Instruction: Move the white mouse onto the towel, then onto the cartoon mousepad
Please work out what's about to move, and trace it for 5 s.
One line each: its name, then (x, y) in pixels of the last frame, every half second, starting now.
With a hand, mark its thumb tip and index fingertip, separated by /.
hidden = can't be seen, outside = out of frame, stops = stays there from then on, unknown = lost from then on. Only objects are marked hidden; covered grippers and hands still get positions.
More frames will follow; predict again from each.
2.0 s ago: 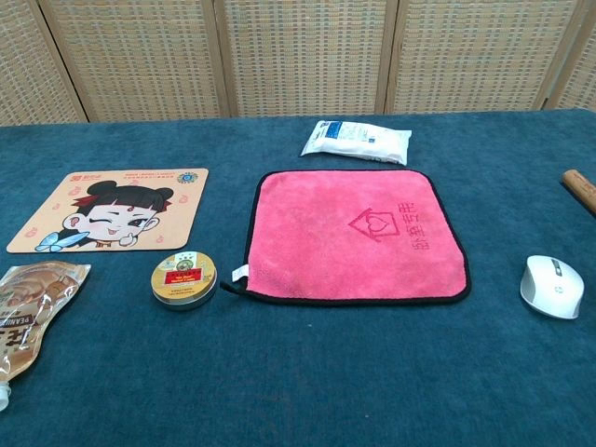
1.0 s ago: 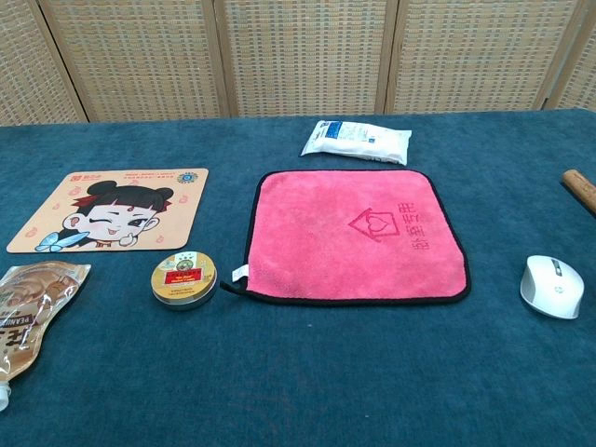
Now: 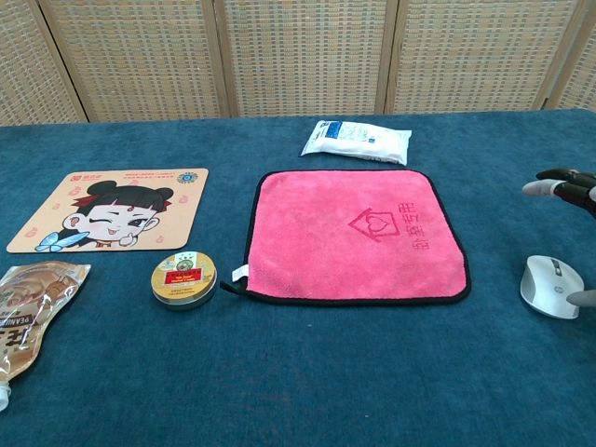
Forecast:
right robot hand: (568, 299)/(524, 190) (584, 300)/(543, 193) (578, 306)/(536, 201) (563, 304)/(524, 202) (548, 300)/(508, 203) (550, 299)/(503, 201) (572, 297)/(523, 209) (567, 297)/(523, 227) (564, 299)/(527, 240) (560, 303)/(528, 250) (560, 309)/(530, 259)

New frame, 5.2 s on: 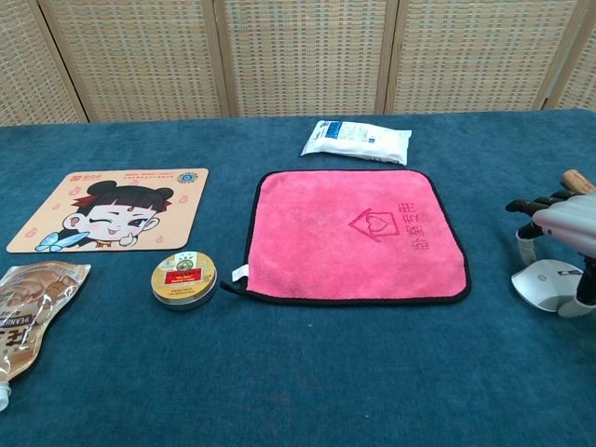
white computer mouse: (551, 286) (550, 286) (538, 267) (502, 252) (443, 234) (382, 214) (332, 227) (303, 240) (291, 243) (295, 245) (295, 246)
right robot hand: (560, 312)/(531, 263) (558, 314)/(529, 264) (545, 295)/(517, 246) (509, 279)/(481, 231) (453, 259)/(425, 214) (395, 238)/(367, 196) (346, 250)/(319, 210) (317, 261)/(290, 222) (306, 265)/(279, 225) (316, 255)/(266, 190) (415, 205)/(365, 114)

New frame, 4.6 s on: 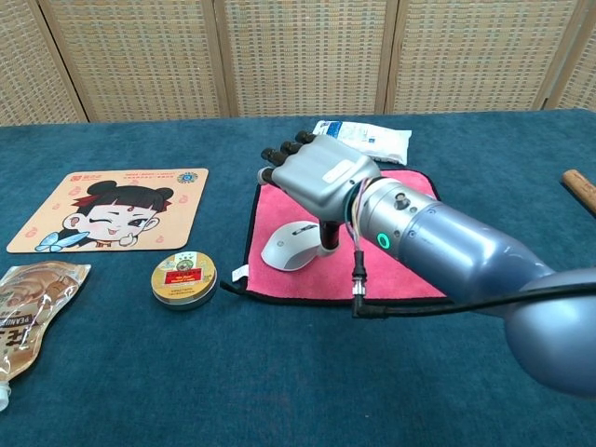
left robot hand: outside outside outside outside outside (66, 180)/(137, 72) (169, 189)/(258, 112) (214, 212)/(306, 149) (233, 224)/(324, 169) (248, 232)/(339, 179) (257, 237)/(348, 184)
right robot hand: (319, 252)/(262, 181) (439, 194)/(391, 98) outside outside outside outside outside outside outside outside outside

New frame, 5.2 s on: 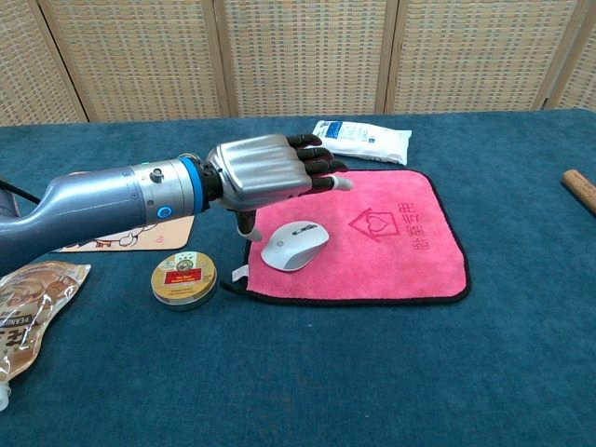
white computer mouse: (295, 246) (295, 246) (307, 247) (317, 245) (325, 244) (326, 244) (328, 244) (328, 245) (324, 246) (321, 231) (277, 203)
left robot hand: (260, 238)/(351, 186) (265, 244)/(358, 197) (280, 250)/(374, 202) (295, 254)/(390, 206) (303, 257)/(398, 206) (300, 252)/(387, 204) (306, 253)/(372, 217) (305, 257)/(348, 231) (304, 260)/(344, 233) (301, 246)/(340, 220) (256, 219)/(296, 191)

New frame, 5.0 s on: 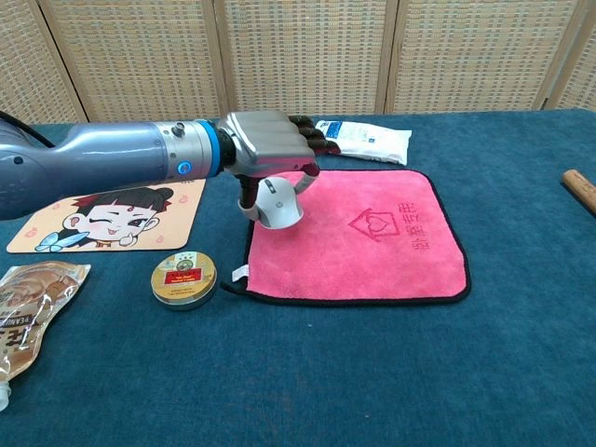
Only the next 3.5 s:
white computer mouse: (277, 203) (213, 190) (140, 184) (98, 188) (110, 201) (115, 206) stops
left robot hand: (256, 219)/(296, 191) (193, 205)/(233, 181) (120, 199)/(161, 173) (76, 197)/(118, 177) (87, 206)/(135, 188) (84, 203)/(161, 181) (93, 179)/(173, 126) (107, 154)/(169, 63)

